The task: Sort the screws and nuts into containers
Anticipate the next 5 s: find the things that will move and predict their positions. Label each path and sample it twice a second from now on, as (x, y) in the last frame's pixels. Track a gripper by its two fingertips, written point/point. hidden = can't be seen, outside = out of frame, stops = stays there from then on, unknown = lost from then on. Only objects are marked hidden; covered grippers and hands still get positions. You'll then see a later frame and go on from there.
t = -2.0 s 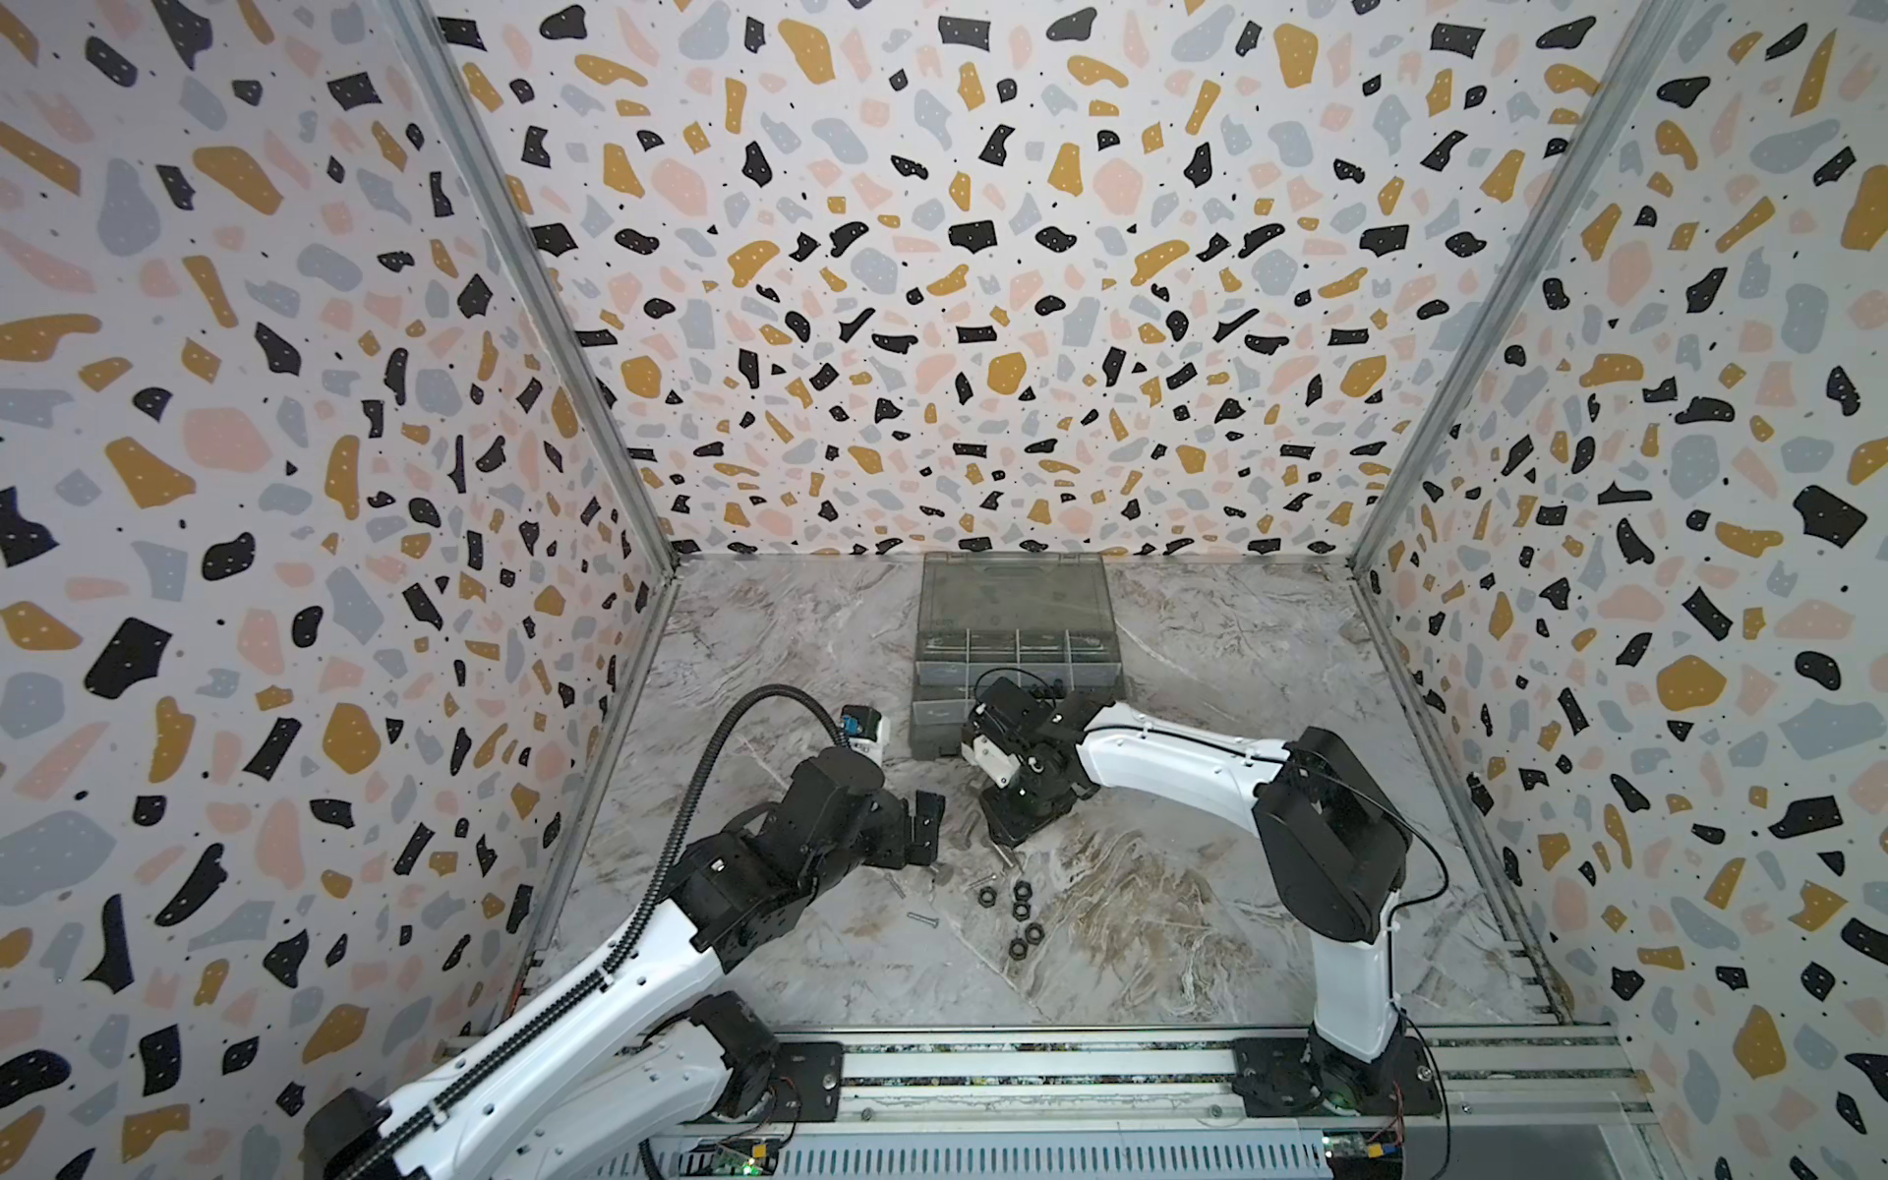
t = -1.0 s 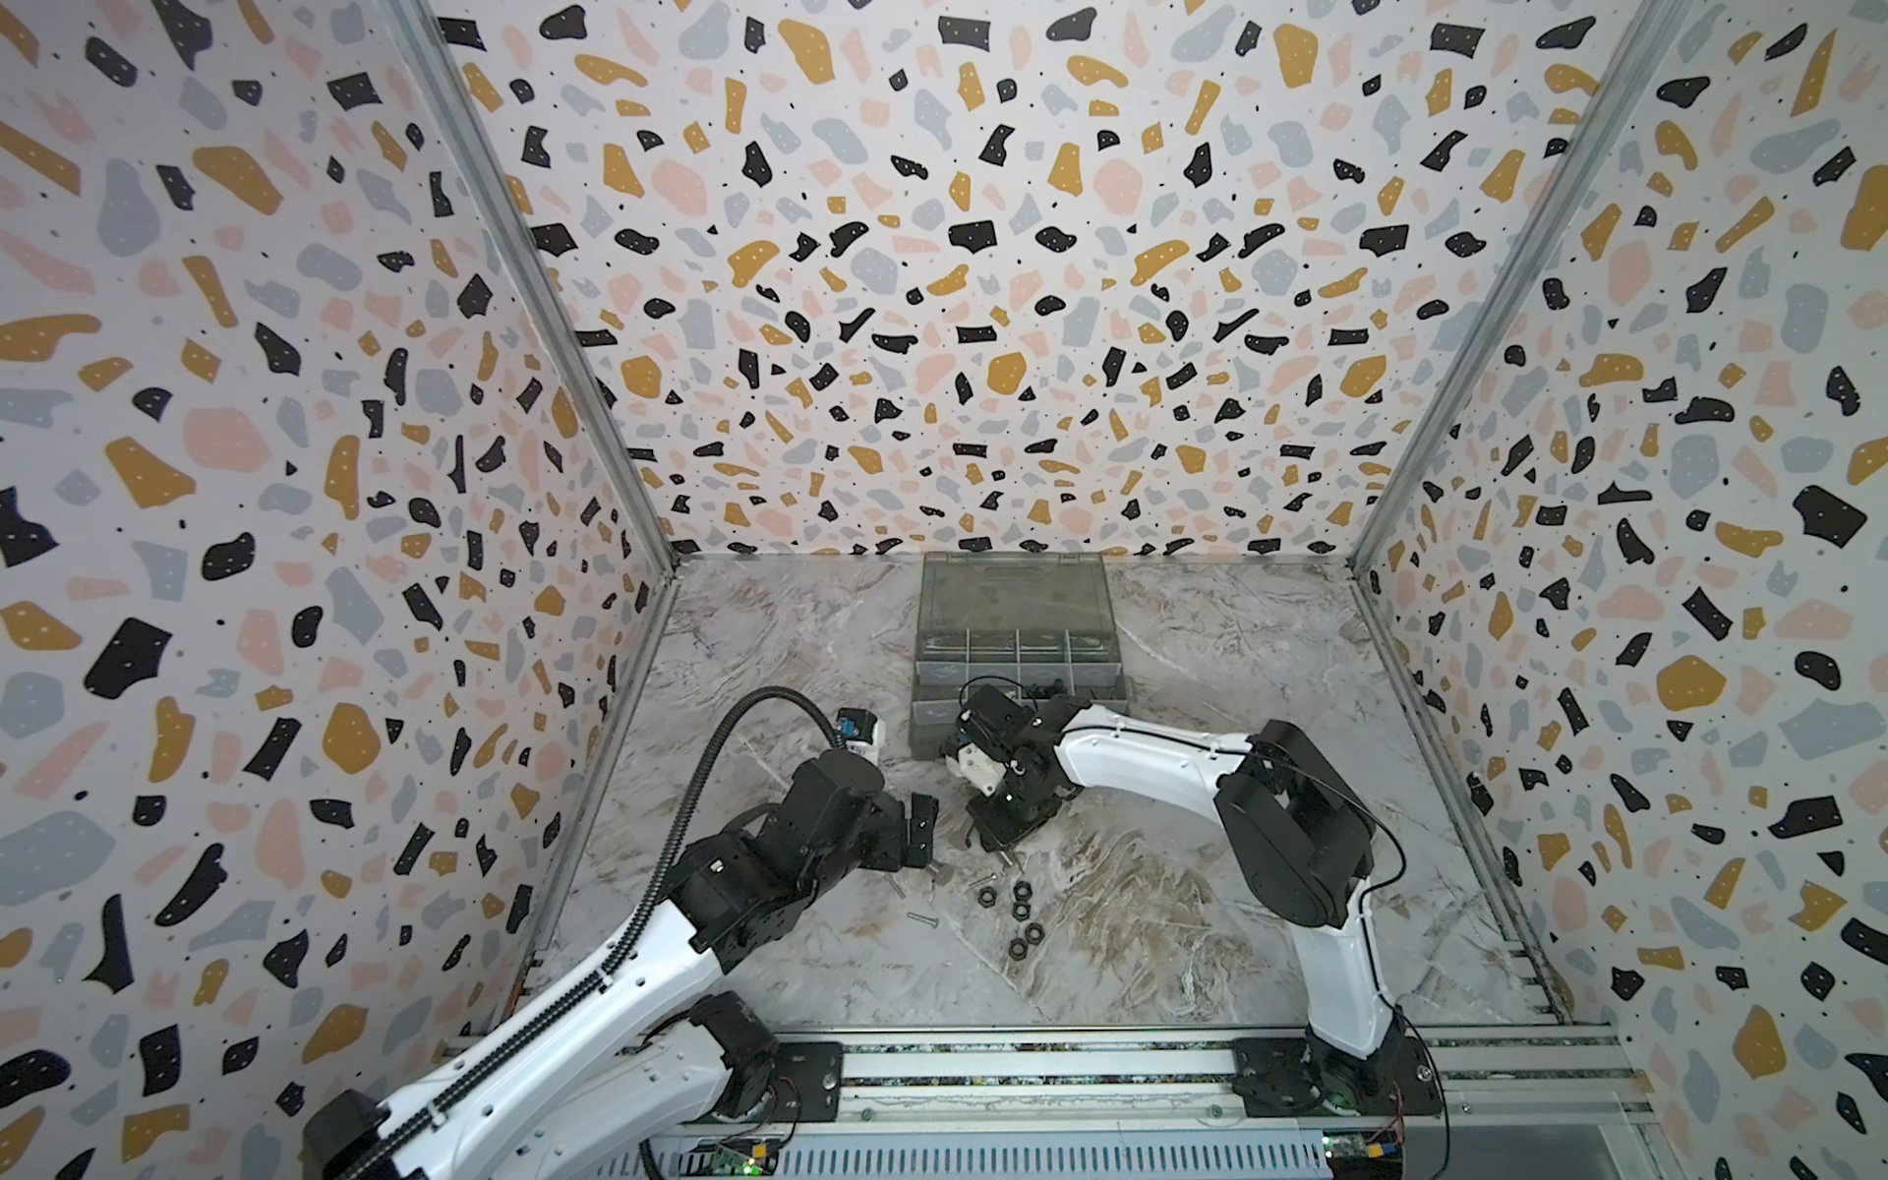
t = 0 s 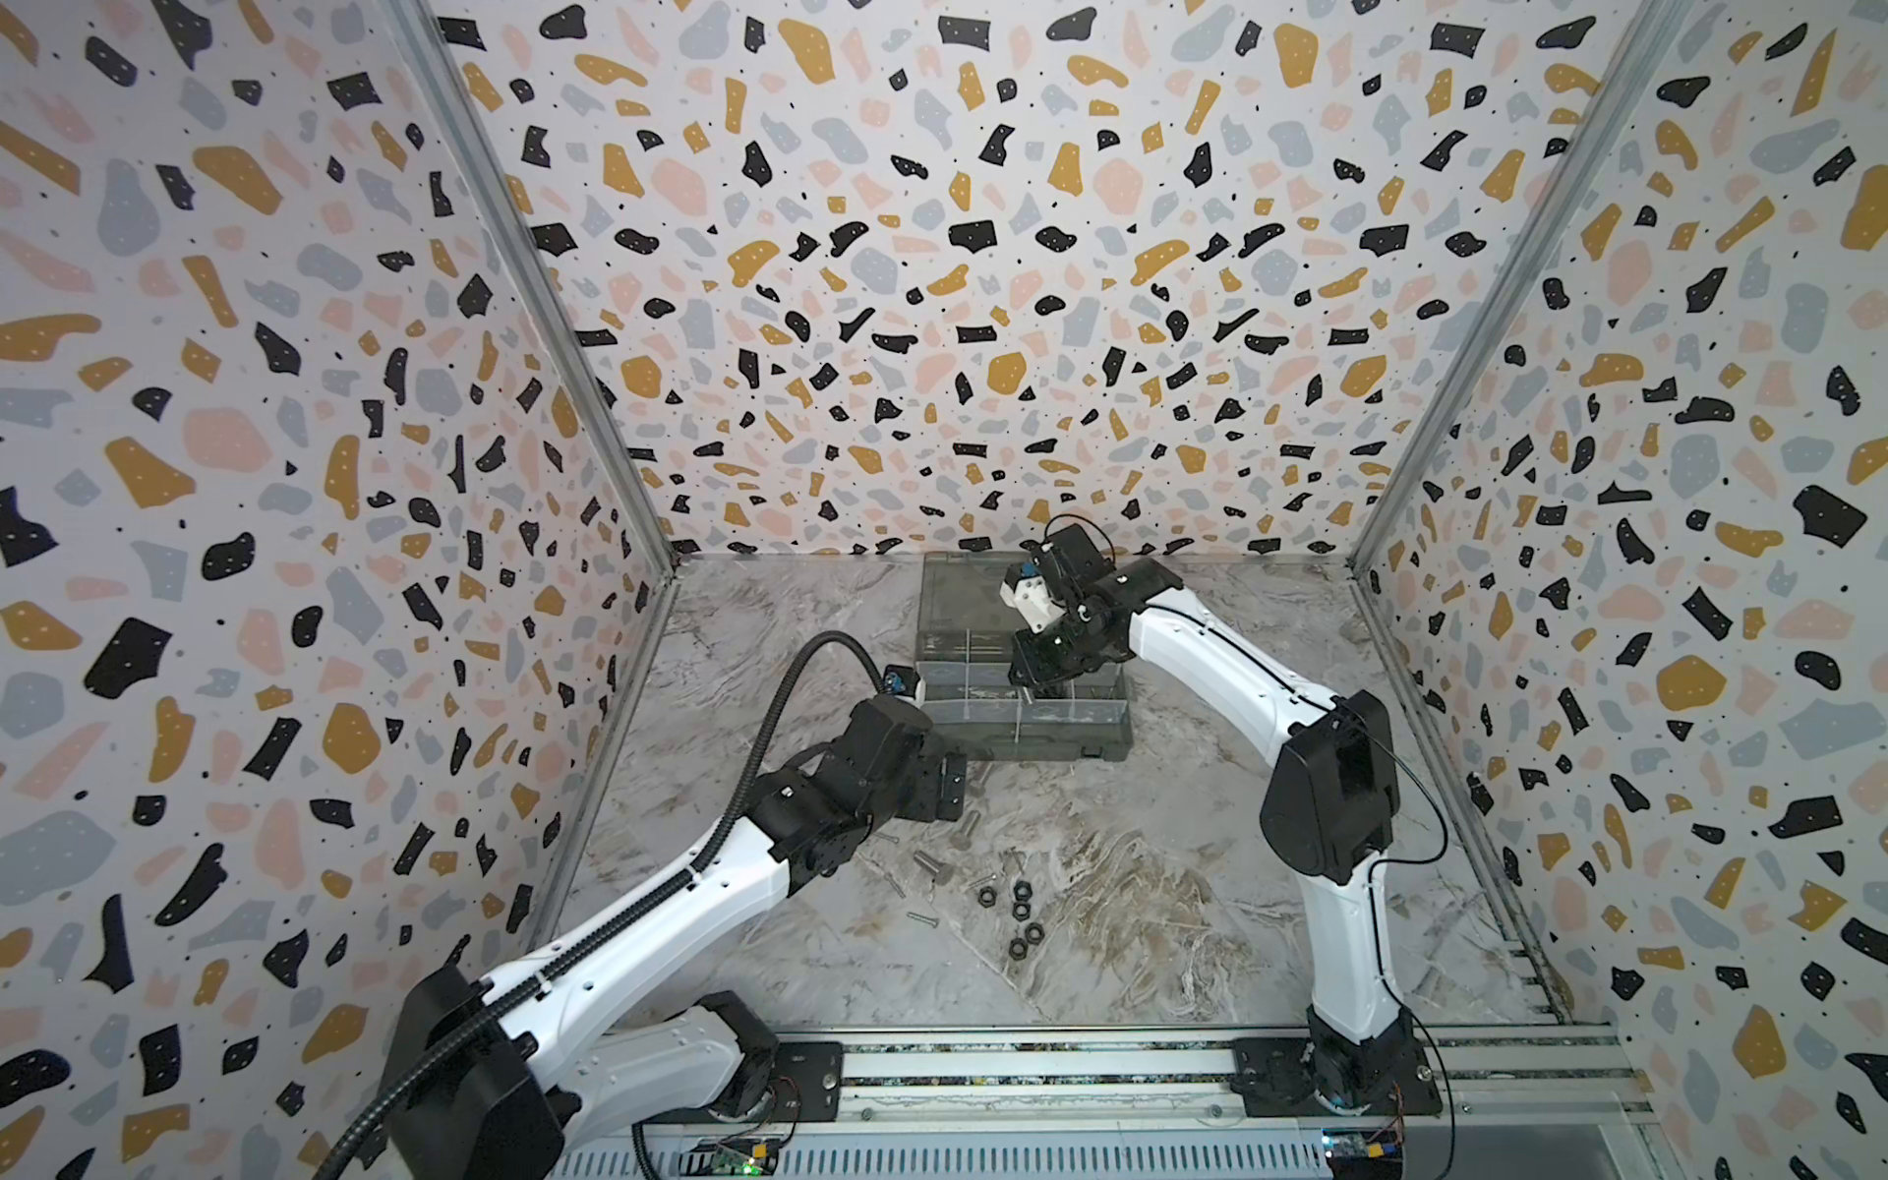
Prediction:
robot's left gripper: (879, 755)/(958, 765) (873, 737)/(951, 745) (860, 734)/(938, 742) (854, 734)/(932, 744) (860, 761)/(934, 774) (927, 770)/(987, 790) (949, 762)/(1002, 784) (951, 774)/(996, 795) (960, 779)/(990, 792) (968, 786)/(983, 792) (972, 694)/(989, 699)
robot's right gripper: (1011, 678)/(1025, 674) (995, 673)/(1008, 670) (985, 670)/(997, 668) (980, 678)/(1003, 674) (975, 777)/(1000, 763) (1077, 789)/(1112, 775) (1098, 785)/(1133, 776) (1091, 768)/(1127, 760) (1106, 761)/(1142, 754) (1110, 753)/(1145, 746) (1107, 735)/(1143, 728)

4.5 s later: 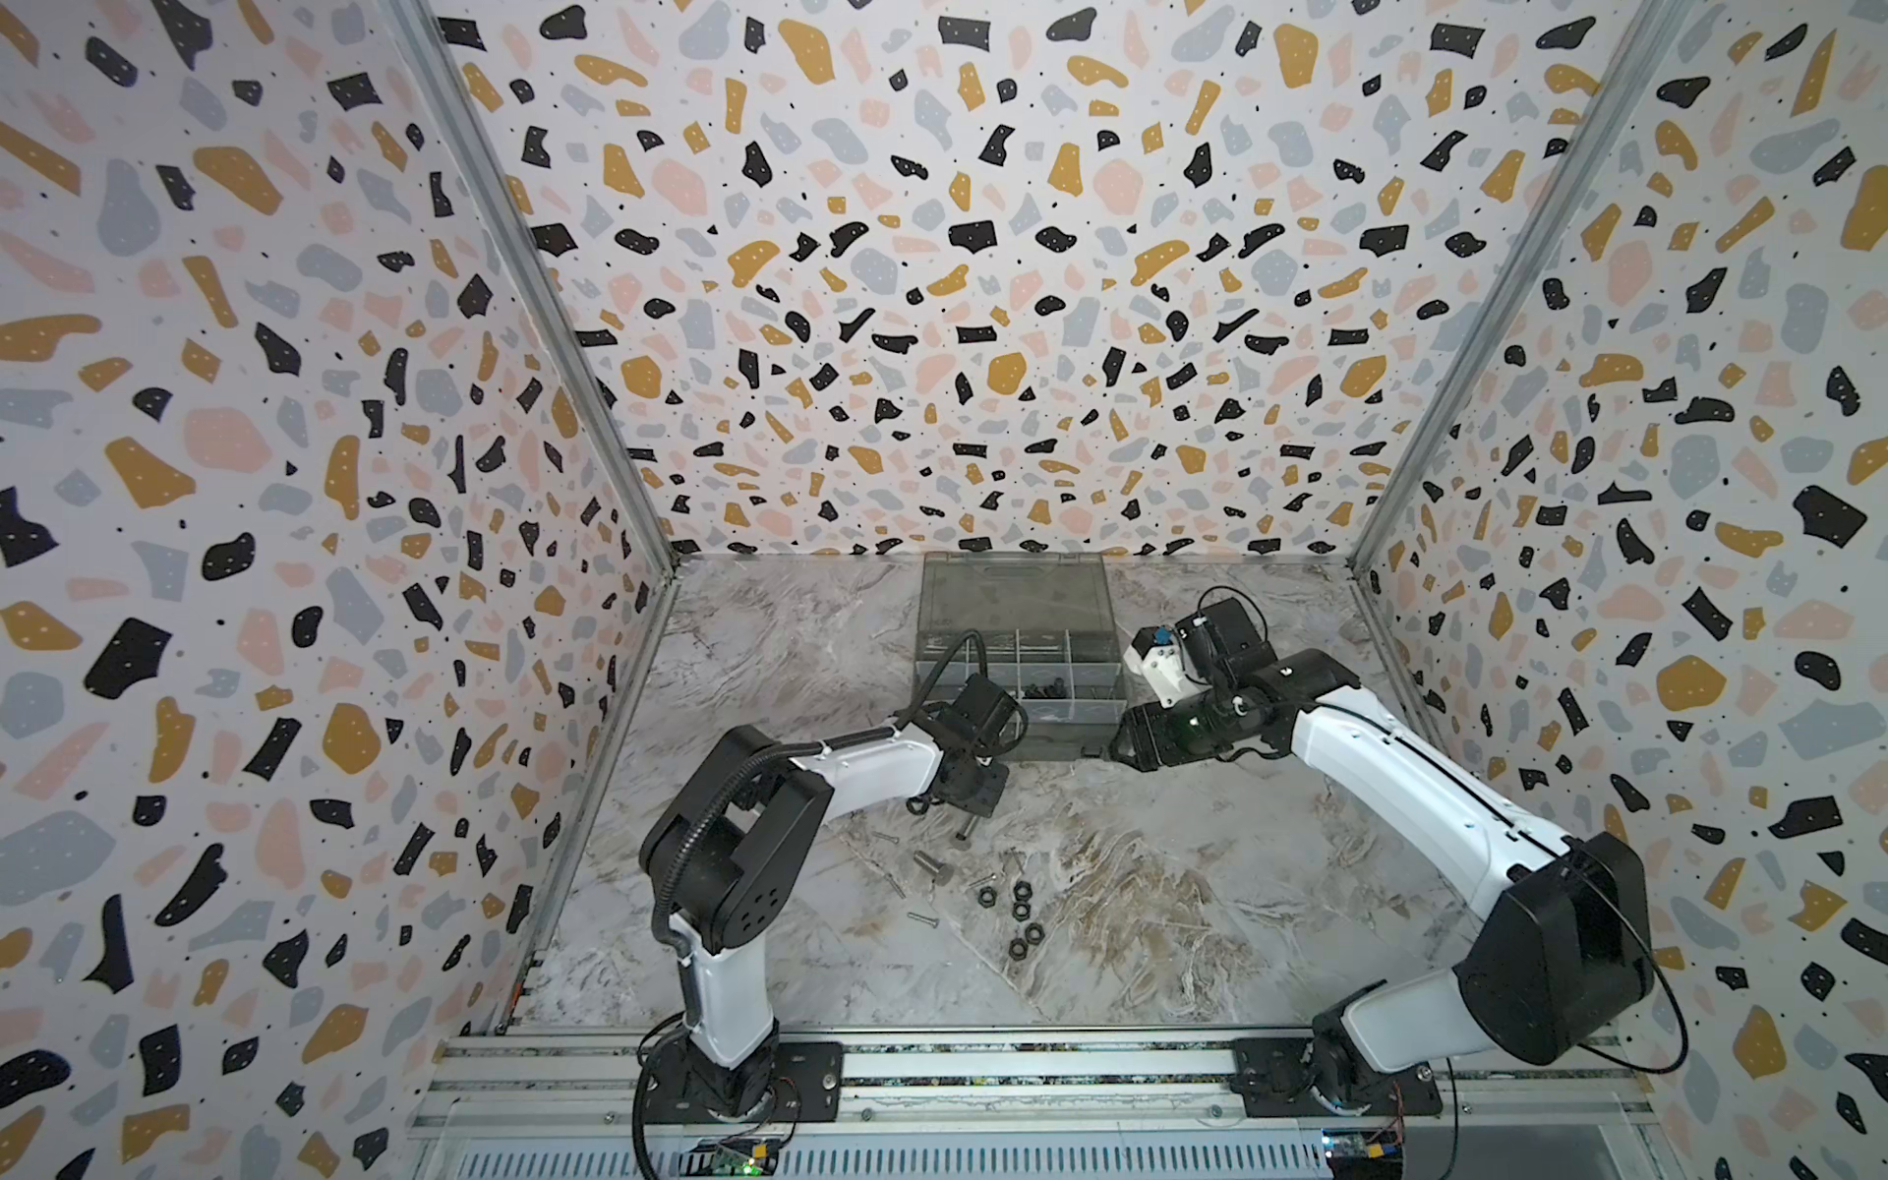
robot's left gripper: (967, 786)/(983, 792) (972, 694)/(989, 699) (980, 688)/(996, 692) (975, 674)/(1007, 681) (946, 709)/(980, 716) (957, 819)/(986, 830) (959, 834)/(979, 841) (972, 823)/(979, 825) (985, 765)/(992, 768) (991, 673)/(998, 675) (985, 665)/(1019, 673)
robot's right gripper: (1110, 753)/(1145, 746) (1107, 735)/(1143, 728) (1119, 729)/(1155, 724) (1126, 726)/(1163, 722) (1116, 723)/(1152, 720) (1096, 741)/(1131, 734) (1109, 747)/(1146, 741) (1115, 748)/(1152, 742) (1122, 744)/(1159, 739) (1131, 735)/(1169, 731) (1143, 725)/(1181, 723)

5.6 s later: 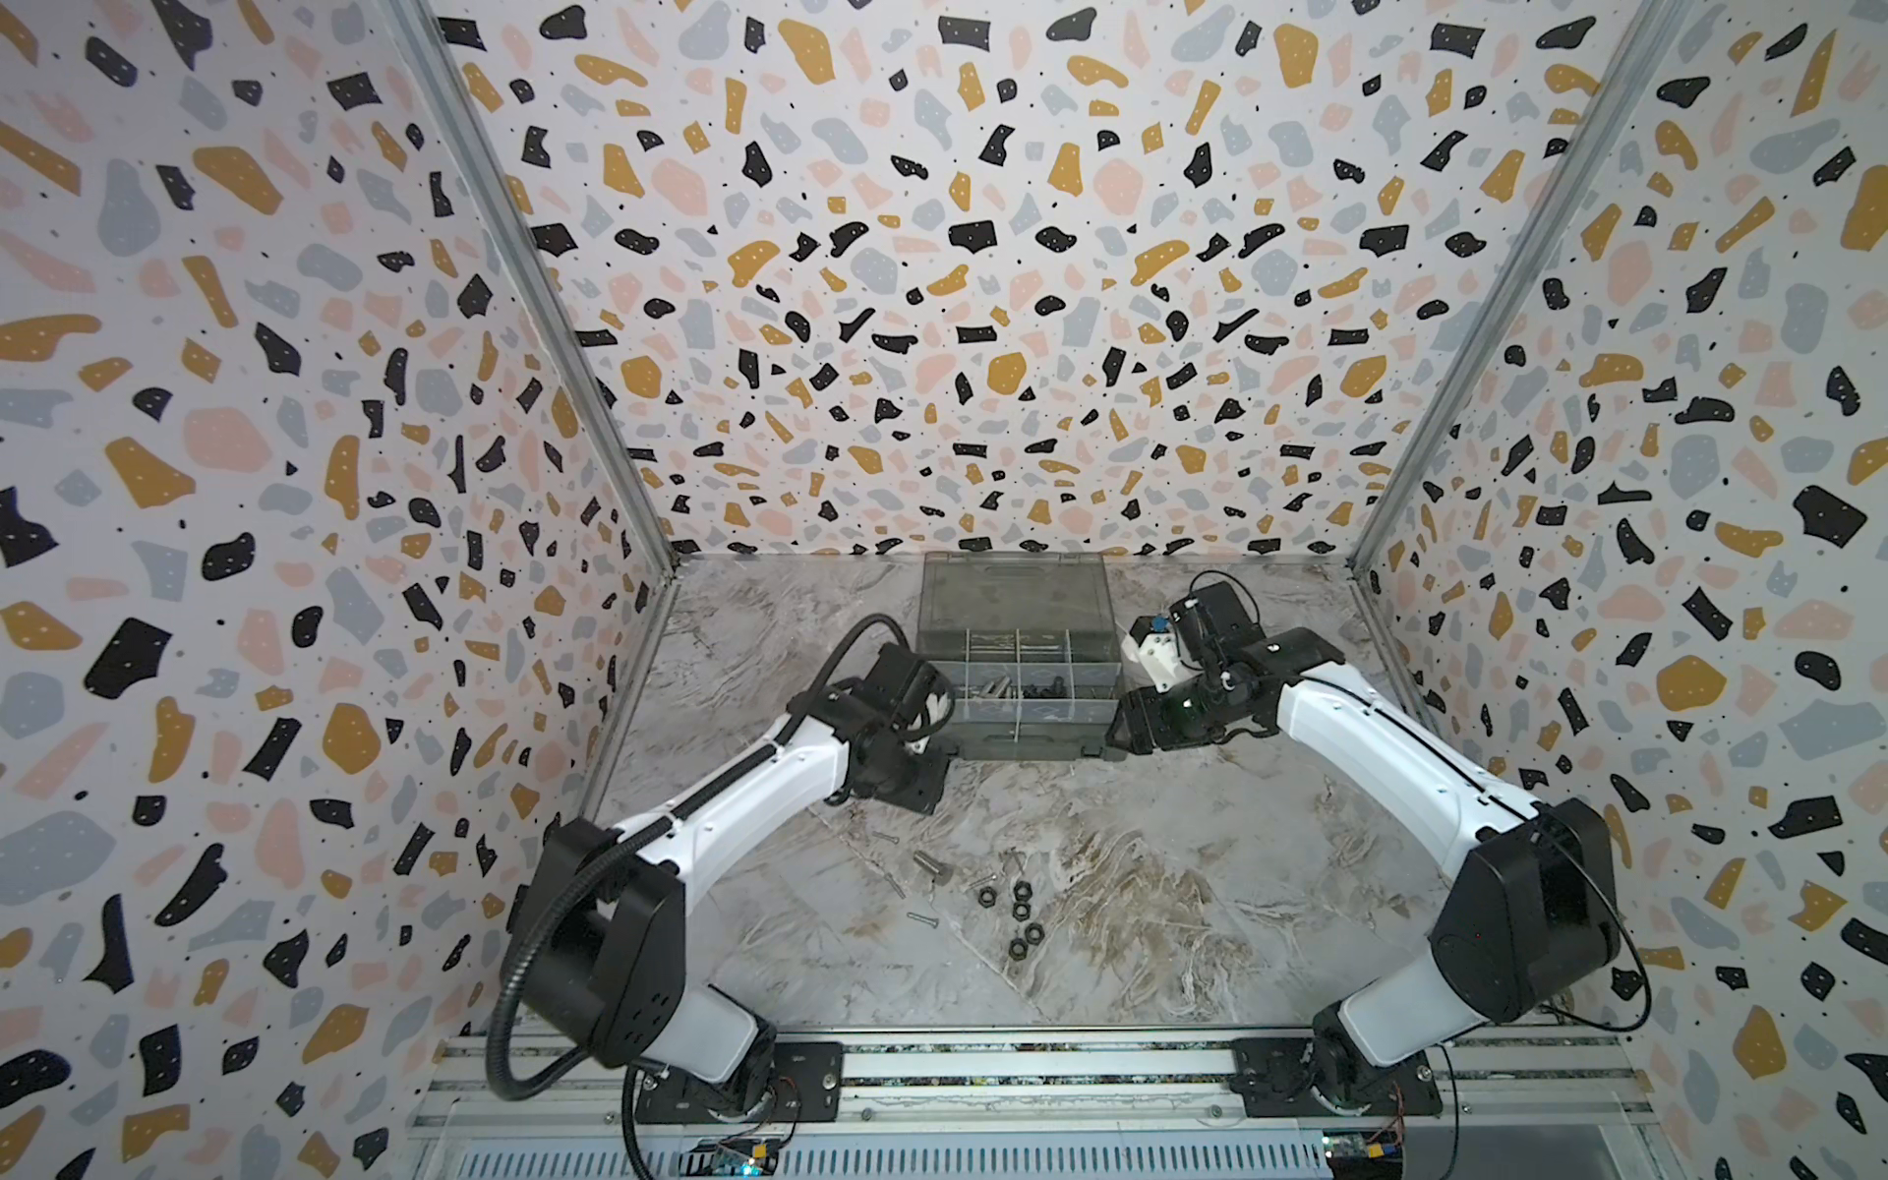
robot's left gripper: (901, 786)/(940, 796) (903, 844)/(953, 860) (911, 851)/(960, 866) (907, 862)/(955, 877) (914, 857)/(956, 871) (915, 858)/(958, 873) (921, 861)/(959, 875) (924, 862)/(957, 873) (952, 804)/(984, 816) (977, 688)/(1008, 696) (982, 673)/(1019, 682)
robot's right gripper: (1106, 741)/(1142, 737) (1076, 740)/(1112, 733) (1089, 739)/(1125, 731) (1094, 745)/(1130, 737) (1097, 744)/(1134, 737) (1102, 752)/(1138, 744) (1105, 751)/(1142, 743) (1110, 755)/(1147, 747) (1120, 747)/(1157, 741) (1130, 715)/(1167, 711) (1141, 703)/(1180, 701)

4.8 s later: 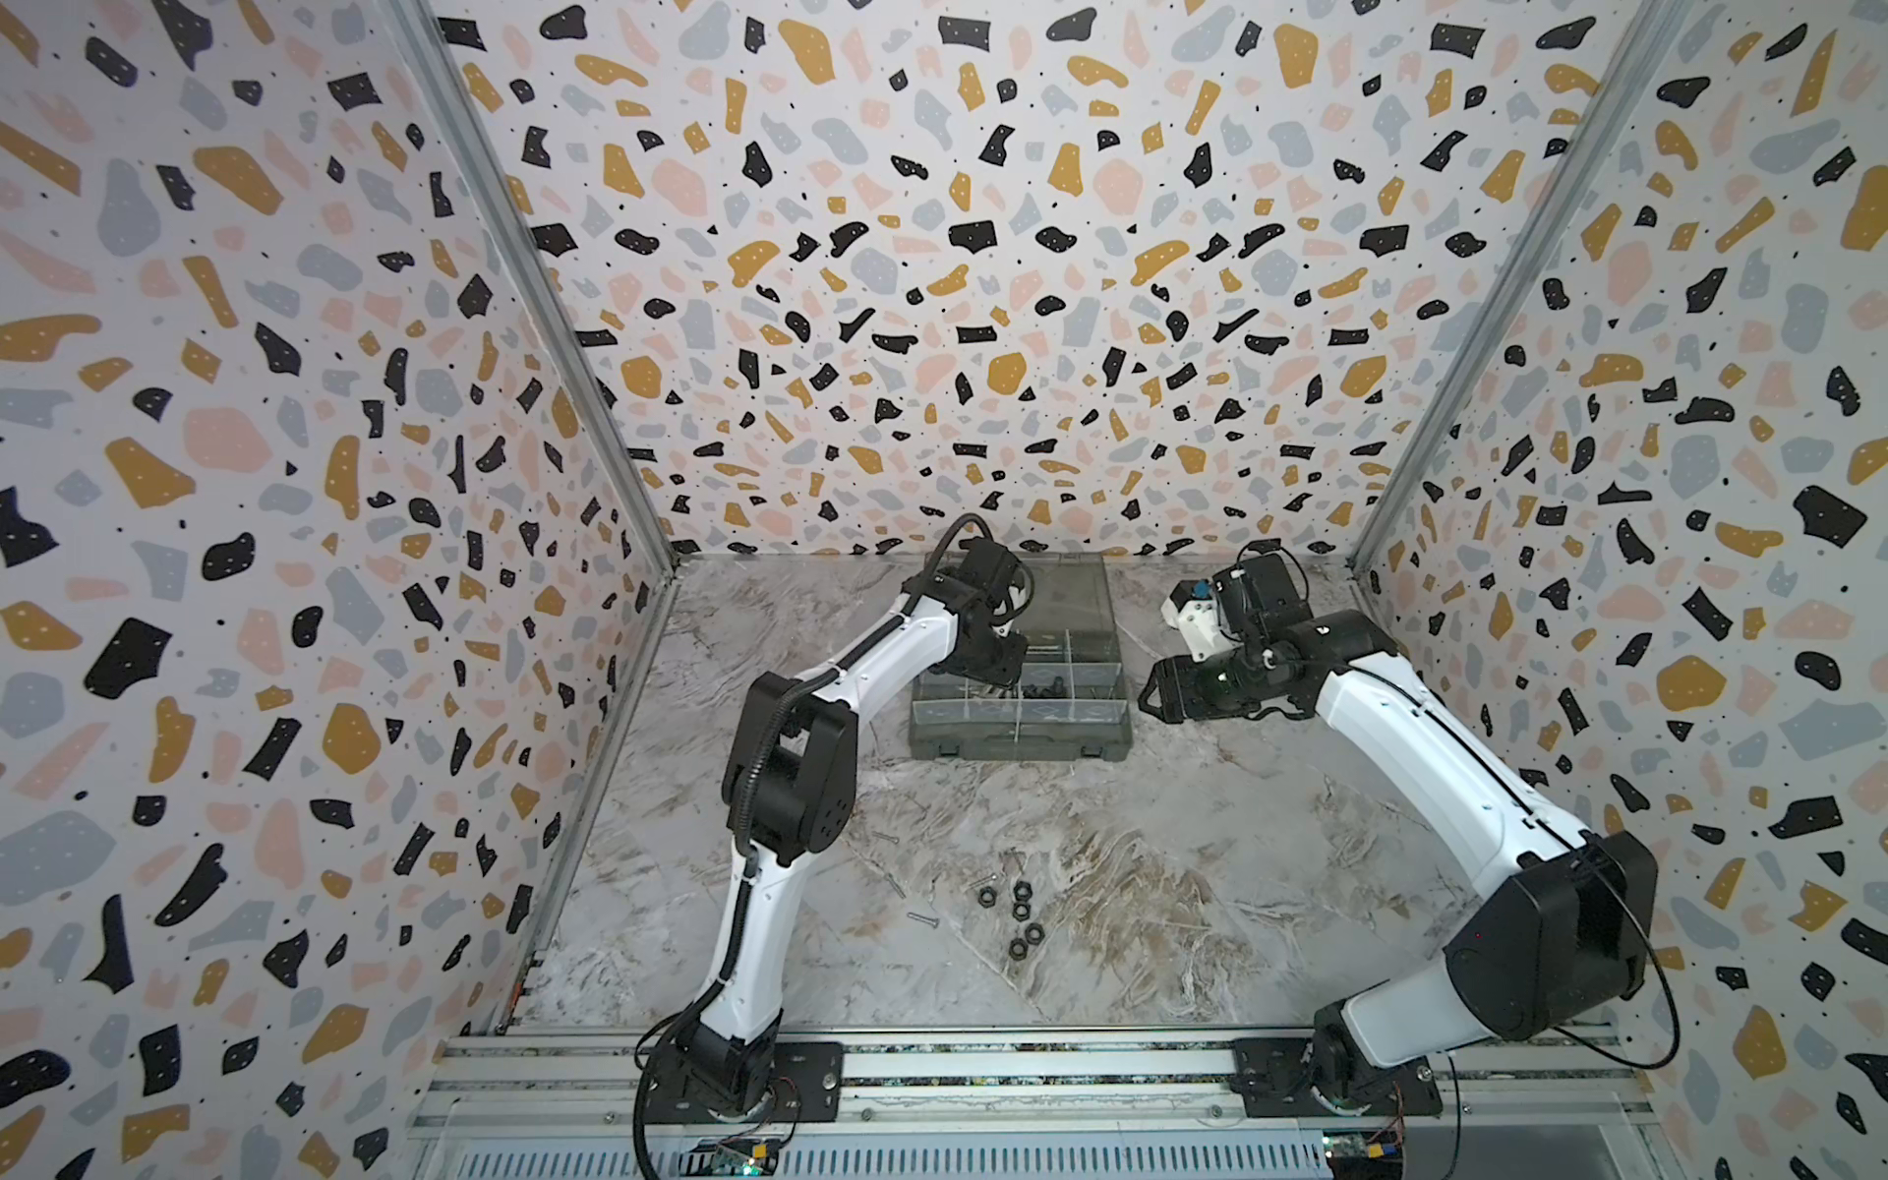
robot's left gripper: (987, 668)/(1019, 677) (956, 668)/(999, 679) (868, 808)/(904, 804) (860, 827)/(891, 813) (872, 843)/(895, 829) (881, 837)/(888, 832) (884, 832)/(885, 832) (879, 817)/(880, 817) (919, 706)/(920, 706) (946, 672)/(947, 672) (920, 694)/(944, 691)
robot's right gripper: (1140, 704)/(1179, 701) (1138, 704)/(1176, 702) (1093, 730)/(1130, 722) (1101, 756)/(1138, 747) (1123, 754)/(1160, 747) (1125, 752)/(1162, 746) (1128, 750)/(1164, 745) (1131, 744)/(1167, 739) (1135, 722)/(1174, 716) stops

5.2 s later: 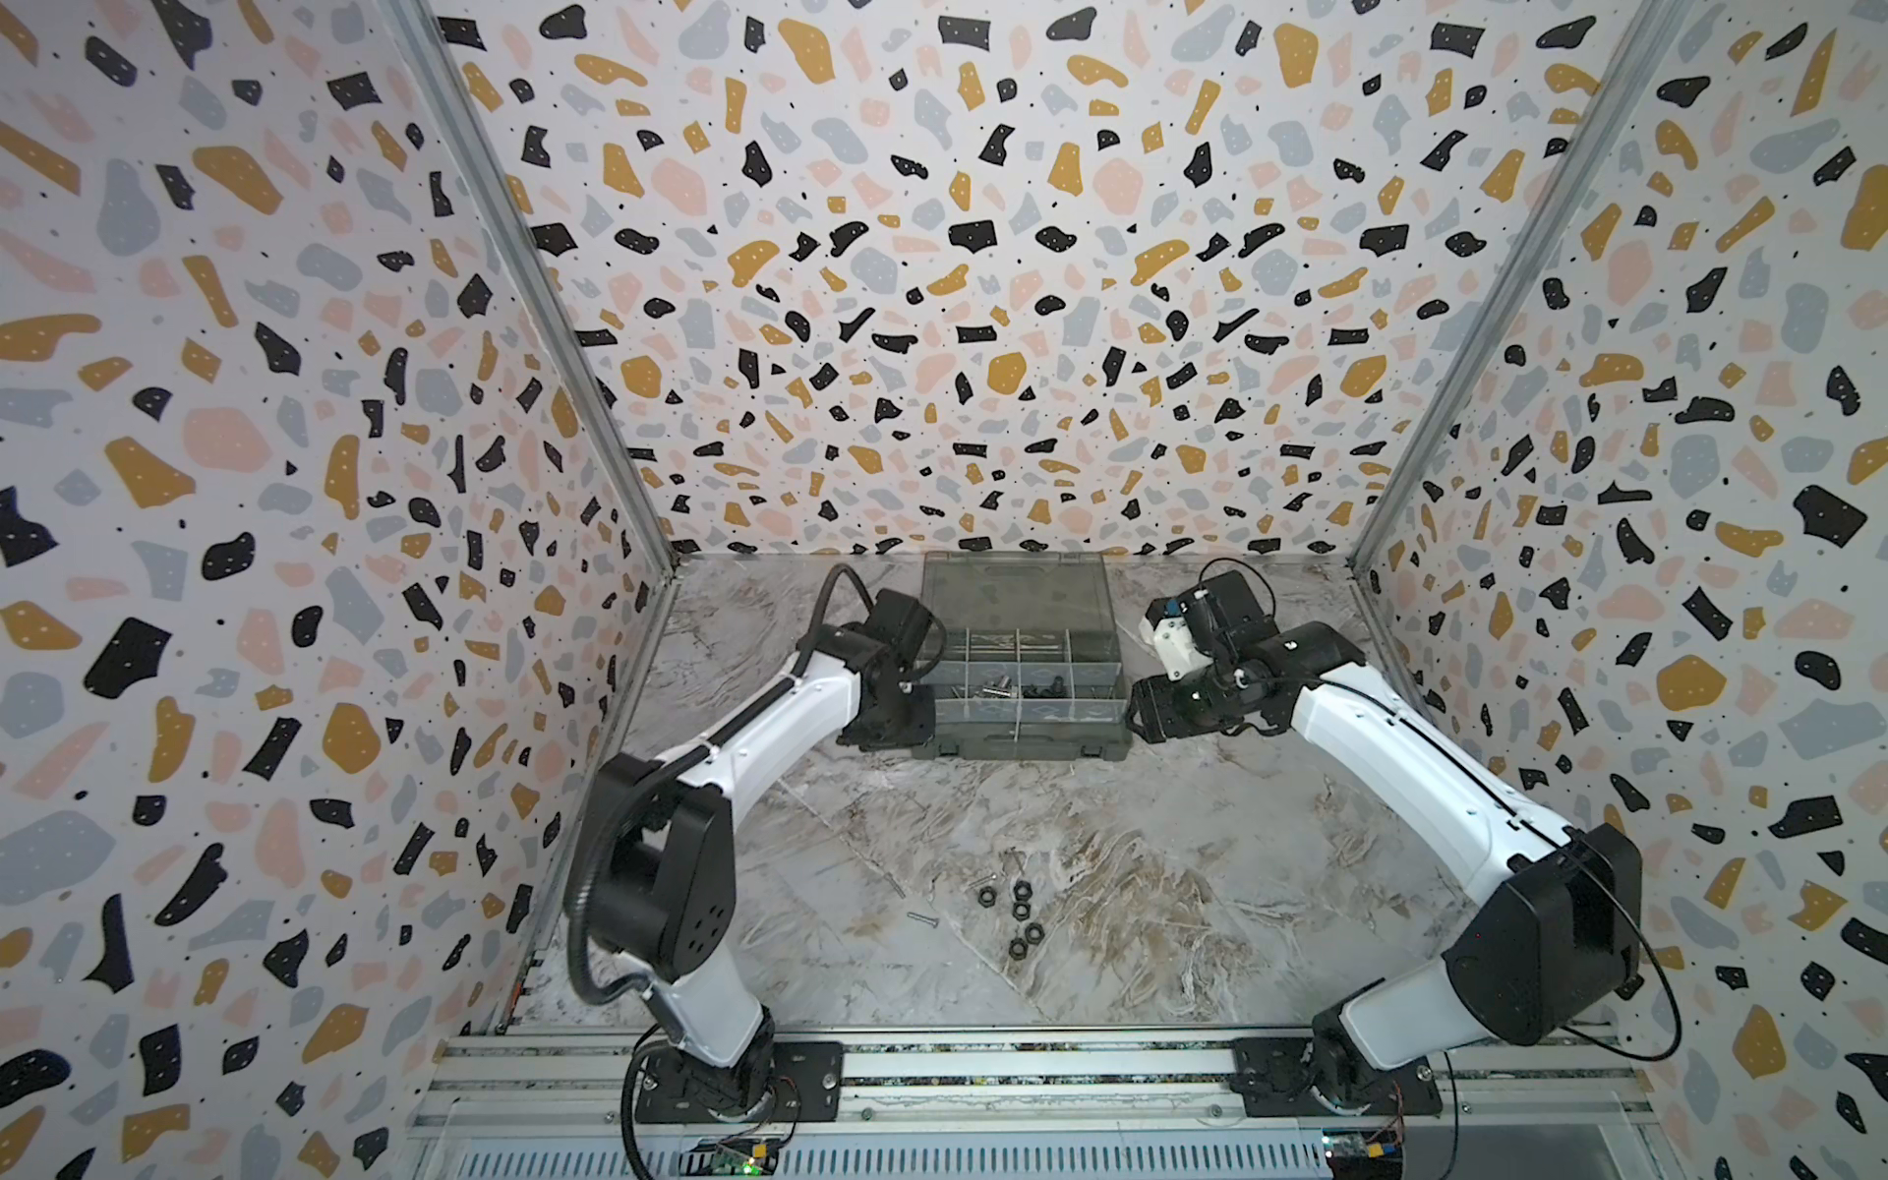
robot's left gripper: (893, 741)/(920, 740) (859, 877)/(889, 873) (880, 887)/(907, 881) (886, 893)/(894, 891) (903, 844)/(905, 843) (929, 701)/(931, 701) (948, 674)/(951, 674) (917, 709)/(940, 709) (882, 856)/(907, 858) (898, 898)/(927, 900) (903, 904)/(938, 914)
robot's right gripper: (1126, 723)/(1165, 716) (1091, 745)/(1128, 733) (1101, 768)/(1139, 755) (1113, 763)/(1151, 751) (1117, 760)/(1155, 750) (1123, 749)/(1162, 739) (1139, 735)/(1181, 727) (1134, 734)/(1176, 726) (1093, 749)/(1131, 736) (1082, 764)/(1120, 749) (1095, 771)/(1133, 756)

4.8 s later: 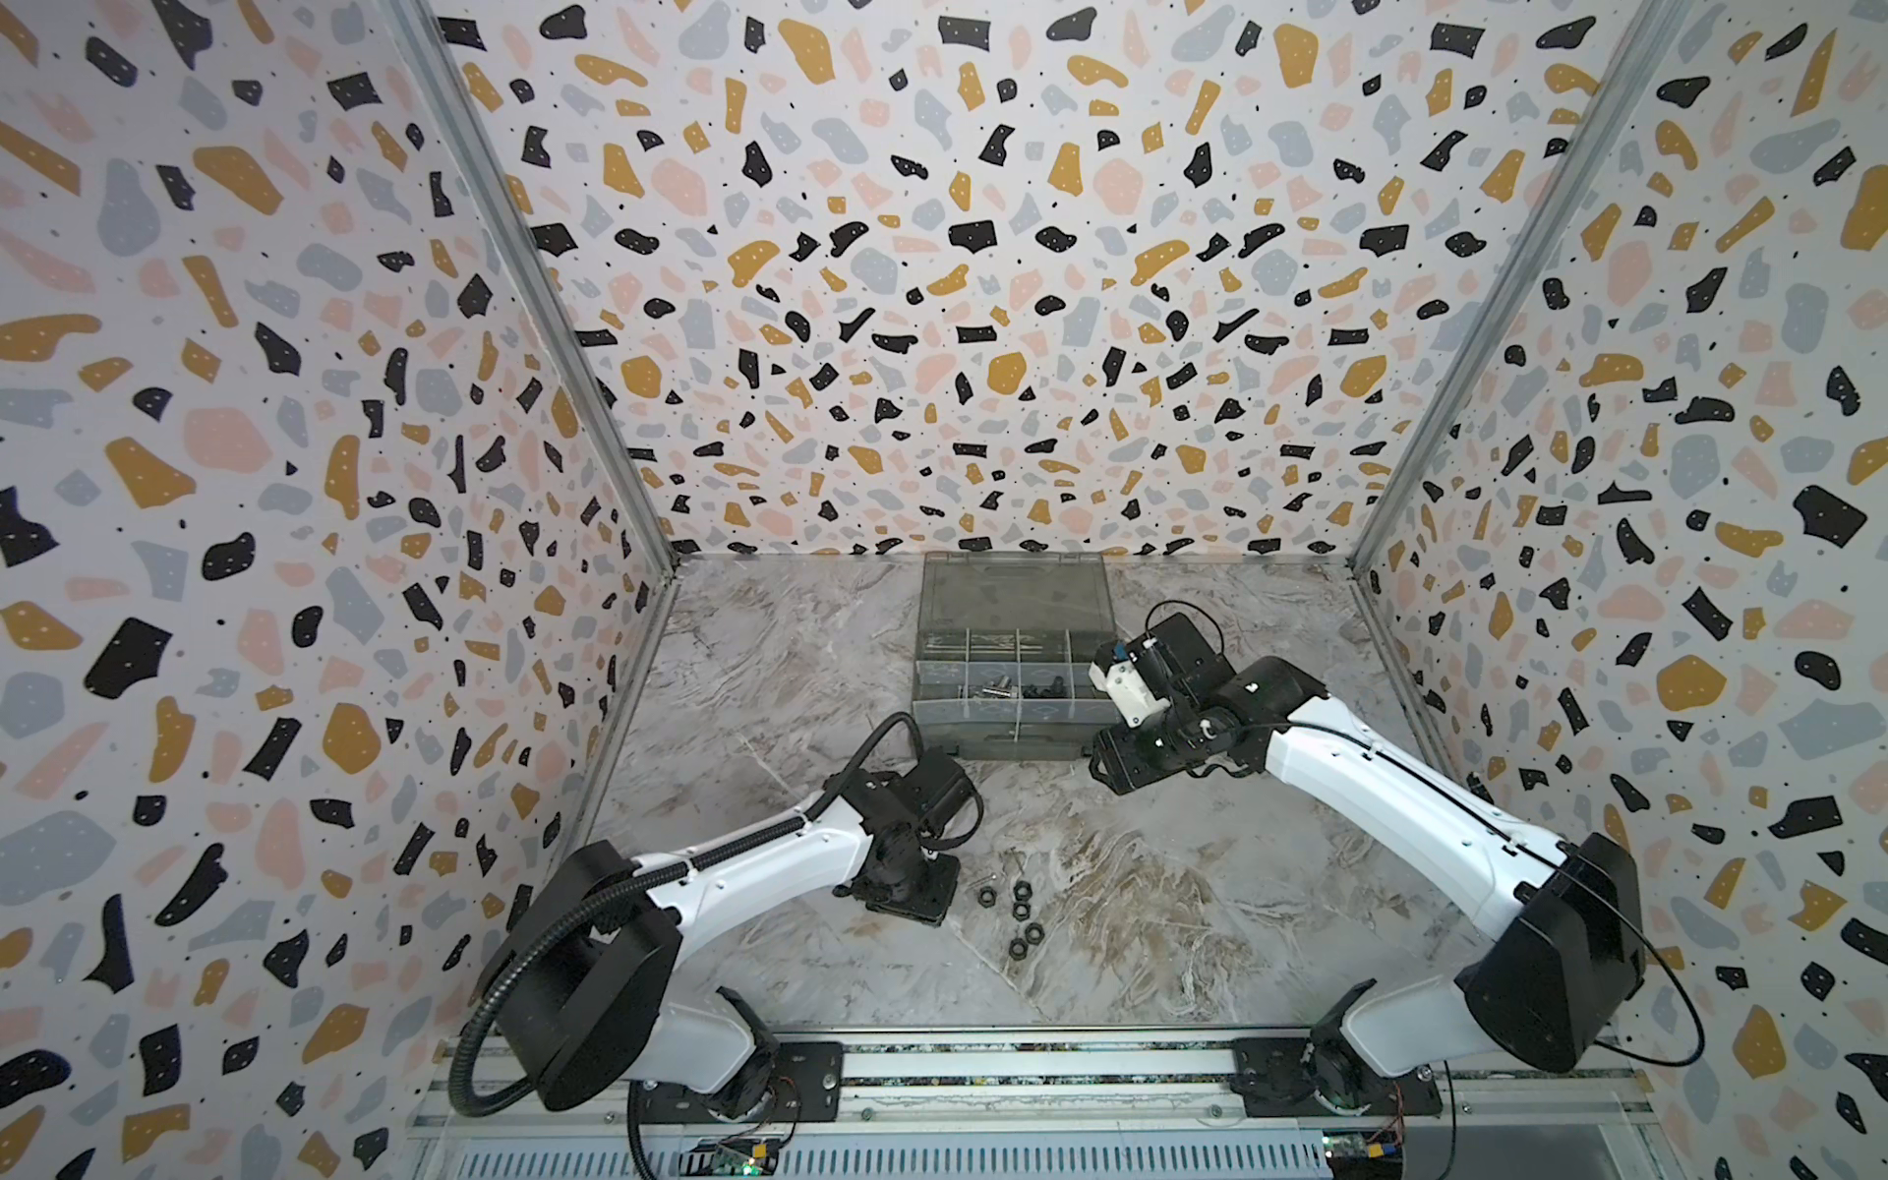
robot's left gripper: (909, 905)/(943, 913) (898, 906)/(942, 919) (900, 916)/(944, 929) (902, 915)/(941, 928) (908, 914)/(938, 924) (923, 897)/(951, 907) (931, 838)/(960, 848) (916, 745)/(944, 752) (932, 676)/(960, 680) (928, 677)/(962, 681) (916, 694)/(955, 698)
robot's right gripper: (1092, 772)/(1130, 757) (1098, 774)/(1137, 758) (1101, 773)/(1139, 757) (1104, 776)/(1144, 760) (1105, 776)/(1145, 760) (1105, 775)/(1145, 760) (1109, 760)/(1149, 746) (1123, 738)/(1164, 727) (1132, 717)/(1174, 708) (1136, 698)/(1177, 690) (1131, 696)/(1171, 688)

